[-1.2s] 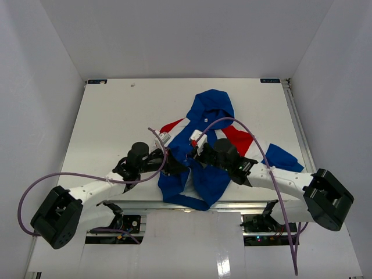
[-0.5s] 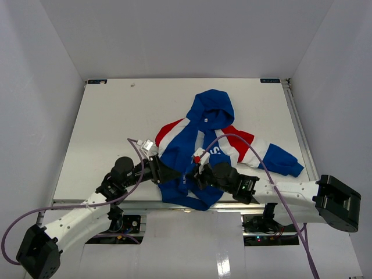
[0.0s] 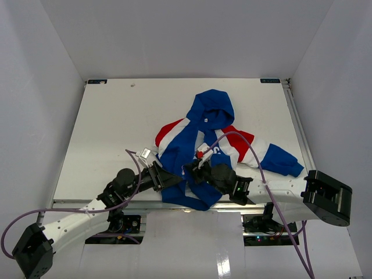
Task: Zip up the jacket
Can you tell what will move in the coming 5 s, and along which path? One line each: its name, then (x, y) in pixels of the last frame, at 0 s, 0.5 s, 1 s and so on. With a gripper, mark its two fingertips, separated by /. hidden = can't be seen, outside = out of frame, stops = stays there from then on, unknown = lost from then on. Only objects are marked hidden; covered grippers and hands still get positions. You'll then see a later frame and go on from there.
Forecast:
robot's left gripper: (179, 180)/(182, 178) (179, 177)/(182, 174) (179, 173)/(179, 173) (177, 173)/(177, 173) (175, 173)/(175, 173) (173, 175)/(173, 175) (169, 175)/(169, 175) (164, 172)/(164, 172) (160, 154)/(175, 151) (176, 141)/(192, 146) (171, 145)/(185, 155)
robot's right gripper: (184, 165)/(184, 165) (183, 165)/(183, 165) (183, 168)/(183, 168) (186, 164)/(186, 164) (188, 156)/(188, 156) (201, 135)/(201, 135) (221, 103)/(221, 103) (243, 90)/(243, 90) (217, 100)/(228, 99) (205, 148)/(220, 143) (213, 153)/(229, 147)

